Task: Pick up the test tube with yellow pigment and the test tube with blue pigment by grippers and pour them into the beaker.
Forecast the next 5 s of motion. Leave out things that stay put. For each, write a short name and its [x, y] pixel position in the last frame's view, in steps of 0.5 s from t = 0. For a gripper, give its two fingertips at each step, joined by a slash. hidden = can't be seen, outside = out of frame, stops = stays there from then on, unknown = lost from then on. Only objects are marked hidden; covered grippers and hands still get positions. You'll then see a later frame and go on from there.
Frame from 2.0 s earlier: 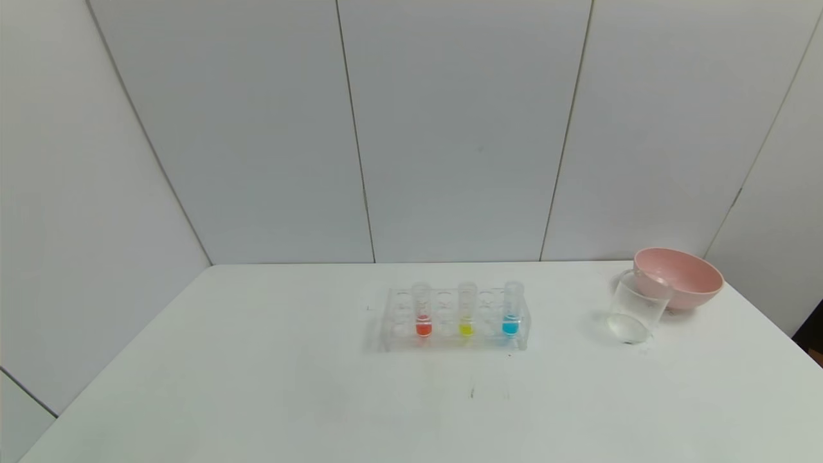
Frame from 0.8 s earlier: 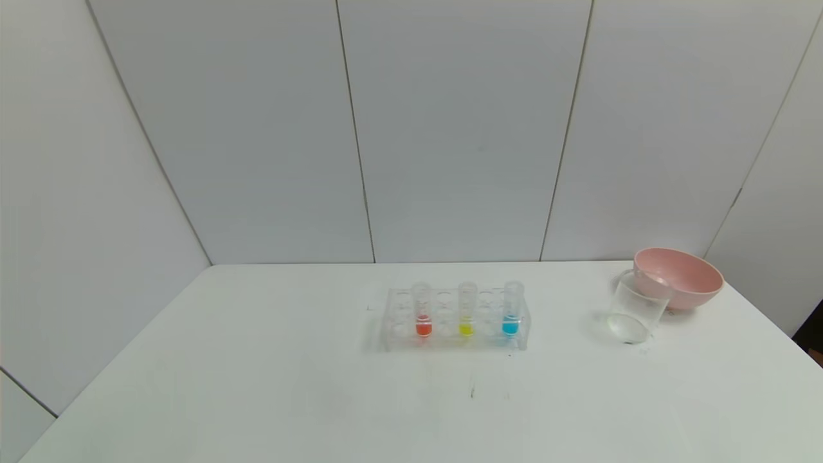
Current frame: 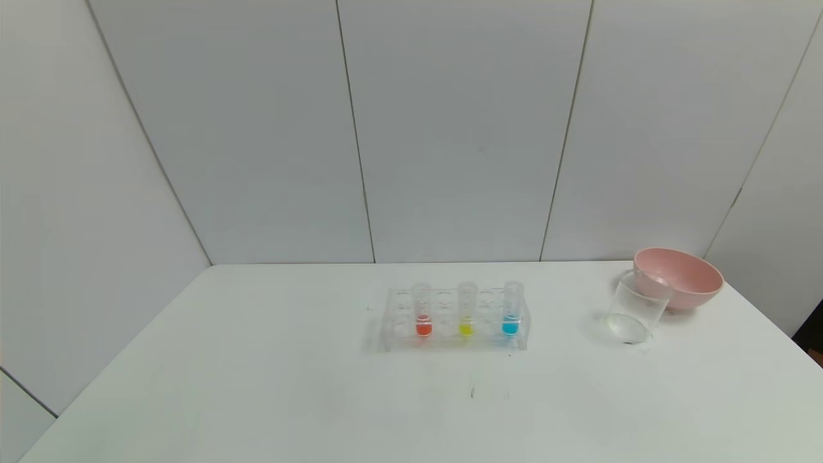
robot's right gripper: outside outside [693, 312]/[767, 307] [600, 330]/[673, 323] [537, 371]/[610, 358] [467, 379]/[542, 363] [441, 356]/[513, 345] [436, 336]/[504, 330] [435, 315]/[499, 311] [434, 299]/[492, 296] [439, 291]/[493, 288]

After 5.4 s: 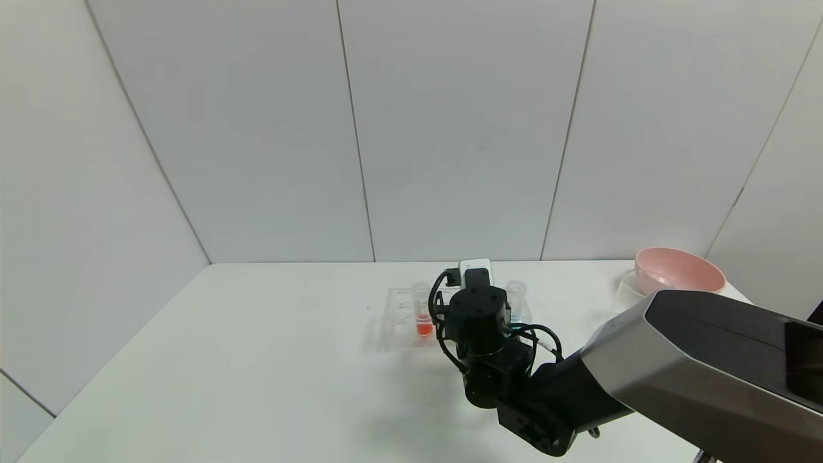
test tube with yellow pigment: hidden hidden hidden hidden hidden [464, 297] [512, 304] [622, 296] [675, 268] [713, 254] [722, 257]
robot's right gripper: [443, 292]/[491, 289] [457, 293]/[473, 291] [457, 292]/[473, 291] [458, 267]/[475, 265] [460, 257]/[477, 255] [451, 261]/[469, 257] [484, 292]/[497, 283] [607, 296]/[610, 284] [663, 262]/[665, 250] [690, 246]/[692, 234] [699, 260]/[699, 248]

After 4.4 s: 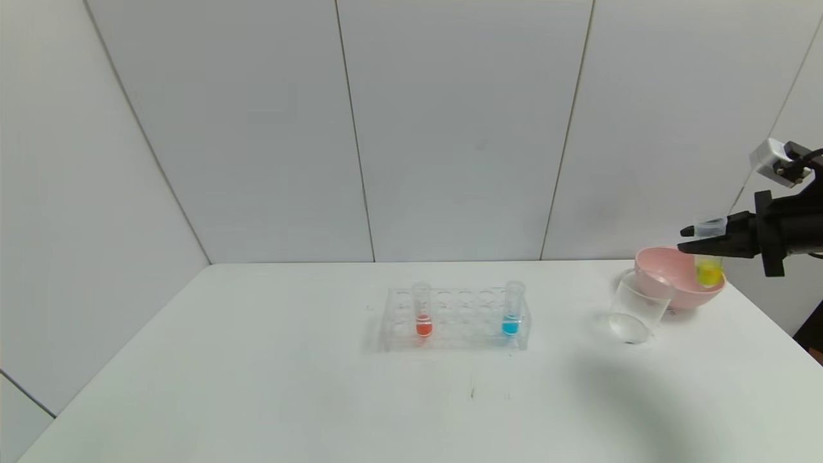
robot's right gripper: [685, 247]/[687, 235] [702, 256]/[702, 244] [682, 268]/[682, 256] [685, 272]/[685, 259] [683, 275]/[682, 261] [688, 277]/[687, 262] [688, 279]/[686, 264] [687, 284]/[685, 269] [687, 277]/[684, 262] [687, 273]/[684, 258] [694, 271]/[690, 255]

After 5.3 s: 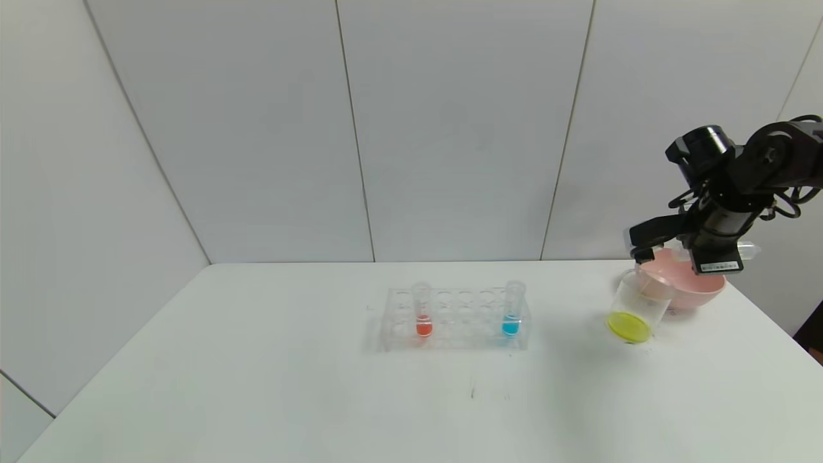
test tube with yellow pigment: [716, 252] [711, 248] [676, 232] [647, 197] [649, 189] [669, 208] [689, 226] [689, 232] [678, 247] [667, 264] [663, 271]
robot's right gripper: [697, 268]/[692, 252] [696, 263]/[691, 248] [663, 256]/[662, 240] [617, 178]/[624, 171] [636, 172]/[646, 170] [674, 201]/[687, 199] [678, 215]/[691, 213] [678, 217]/[691, 216] [669, 227]/[682, 226] [653, 230]/[679, 229] [614, 212]/[650, 213]

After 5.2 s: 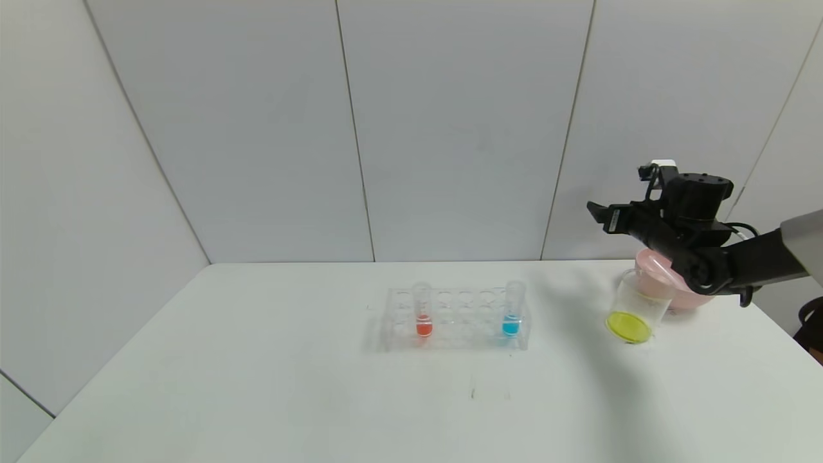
robot's right gripper: [594, 206]/[633, 207] [568, 223]/[615, 224] [549, 269]/[611, 267] [527, 326]/[596, 323] [507, 332]/[575, 329] [492, 316]/[553, 311] [494, 294]/[551, 292] [486, 288]/[539, 286] stops

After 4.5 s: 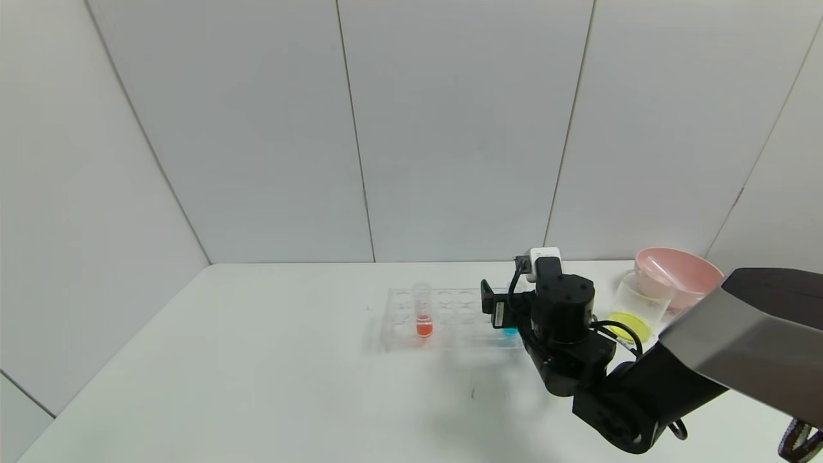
test tube with blue pigment: [512, 310] [512, 310] [513, 310] [513, 310] [516, 302] [524, 282] [534, 271] [548, 290] [588, 298] [657, 286] [693, 274]
robot's right gripper: [487, 282]/[540, 281] [486, 284]/[540, 282] [499, 282]/[525, 282] [505, 283]/[521, 283] [506, 277]/[522, 276] [511, 254]/[528, 252] [517, 238]/[535, 236] [512, 252]/[528, 247] [567, 271]/[577, 263] [646, 258]/[650, 250] [679, 245]/[683, 237]

